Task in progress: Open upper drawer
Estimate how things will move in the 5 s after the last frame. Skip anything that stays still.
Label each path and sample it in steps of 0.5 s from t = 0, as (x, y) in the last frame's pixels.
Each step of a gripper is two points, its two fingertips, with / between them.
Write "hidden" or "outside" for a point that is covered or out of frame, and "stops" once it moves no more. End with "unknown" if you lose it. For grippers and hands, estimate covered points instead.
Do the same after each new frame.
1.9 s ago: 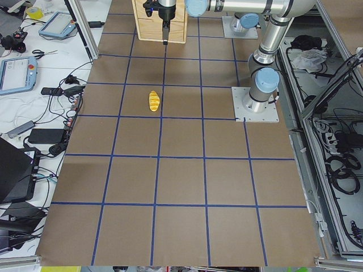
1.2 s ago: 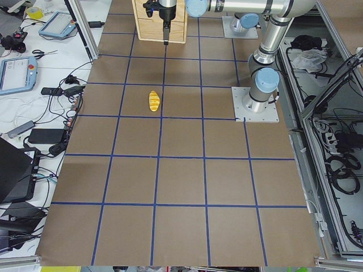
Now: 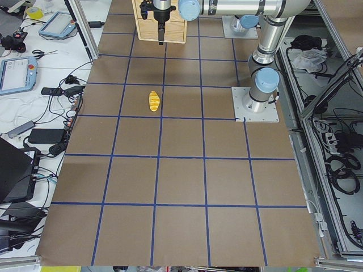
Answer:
black two-finger gripper: (161, 45)/(161, 40) (157, 34)/(158, 30) (155, 26)/(156, 22) (156, 24)/(157, 20) (157, 21)/(158, 18) stops

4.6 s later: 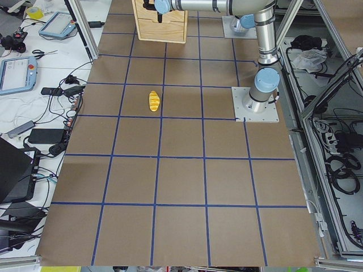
wooden drawer with black handle: (160, 7) (160, 7) (160, 8) (160, 9) (159, 10) (159, 11) (159, 12) (158, 13) (158, 15) (157, 17) (157, 19)
black two-finger gripper: (160, 23)/(160, 19) (159, 23)/(159, 20) (159, 24)/(159, 21) (158, 25)/(158, 22) (157, 26)/(157, 23) (156, 27)/(156, 24) (154, 29)/(155, 25) (153, 31)/(153, 27) (152, 32)/(152, 28) (150, 34)/(151, 30) (150, 36)/(150, 32)

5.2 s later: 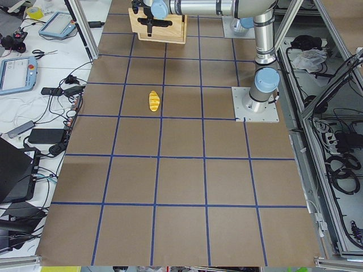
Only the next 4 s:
black two-finger gripper: (150, 37)/(150, 33) (149, 38)/(149, 34) (150, 37)/(150, 33) (152, 36)/(152, 32) (154, 40)/(154, 36) (156, 44)/(156, 40) (158, 48)/(158, 43) (160, 48)/(160, 44) (162, 49)/(162, 44)

